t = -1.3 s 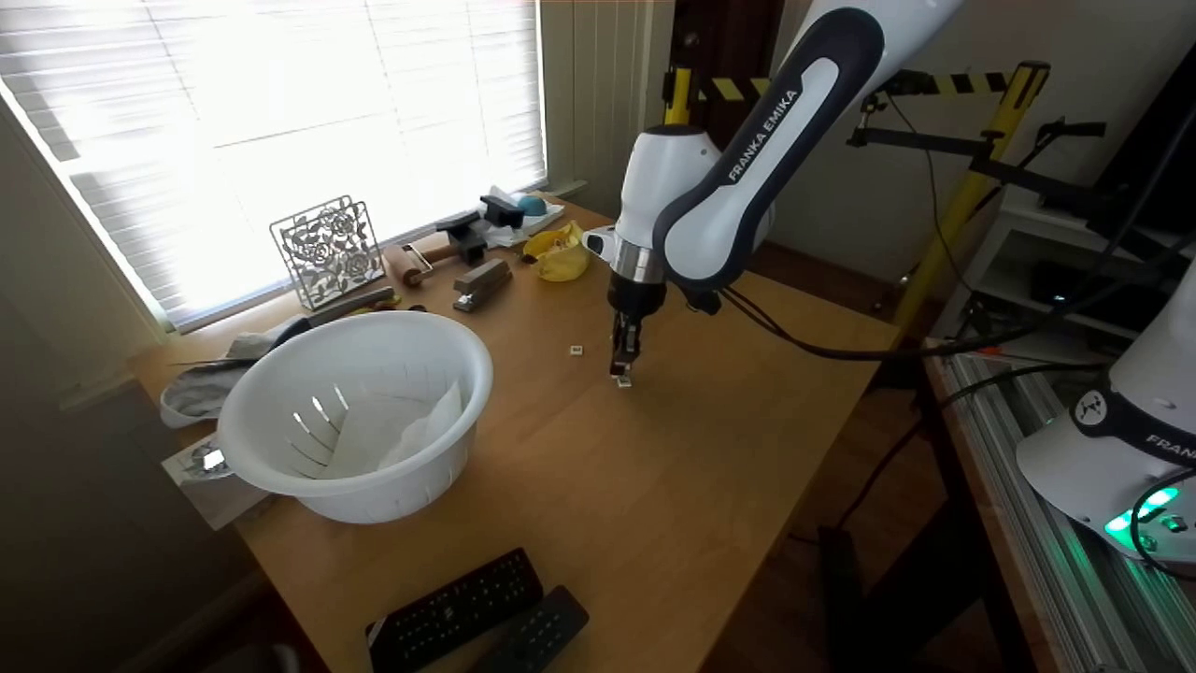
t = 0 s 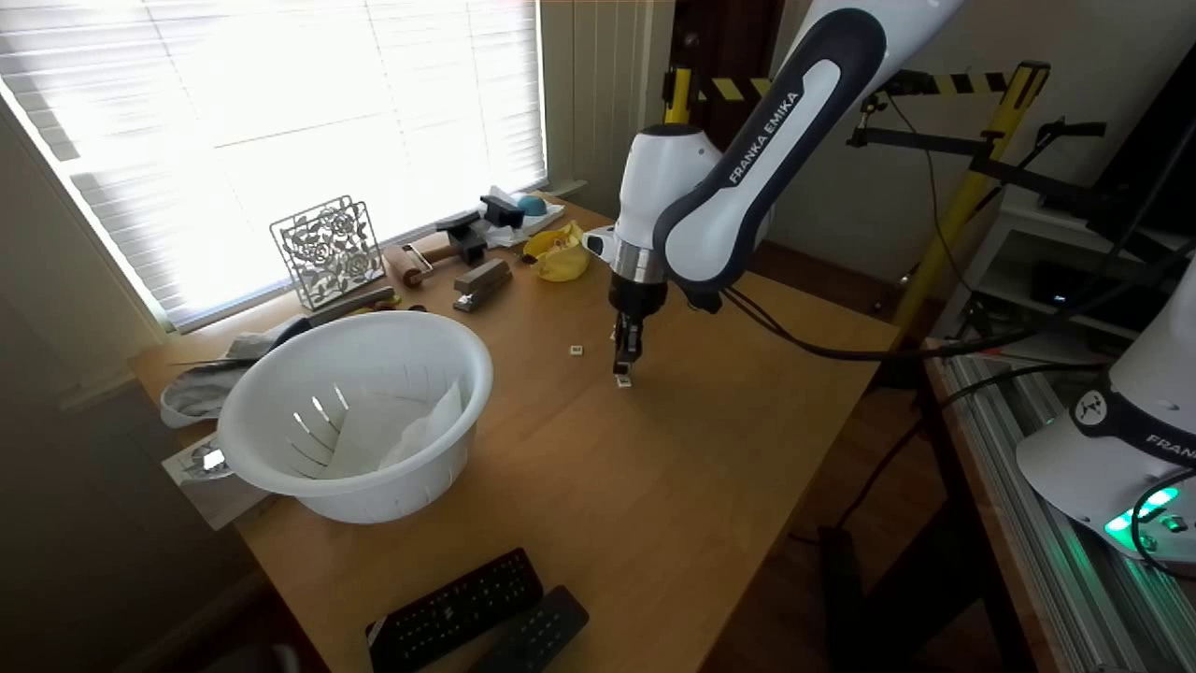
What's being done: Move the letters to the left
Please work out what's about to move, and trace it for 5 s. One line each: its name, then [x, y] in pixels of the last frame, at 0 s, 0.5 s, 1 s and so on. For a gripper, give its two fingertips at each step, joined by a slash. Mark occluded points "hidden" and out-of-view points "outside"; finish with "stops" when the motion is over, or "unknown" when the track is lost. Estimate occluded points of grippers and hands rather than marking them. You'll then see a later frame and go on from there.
gripper: [620, 371]/[620, 372] [615, 371]/[615, 371] [615, 361]/[615, 362] [624, 352]/[624, 352] [625, 356]/[625, 357] [629, 362]/[629, 362] [630, 363]/[630, 363] [629, 363]/[629, 364] [628, 364]/[628, 364] [626, 362]/[626, 362] [620, 346]/[620, 349]

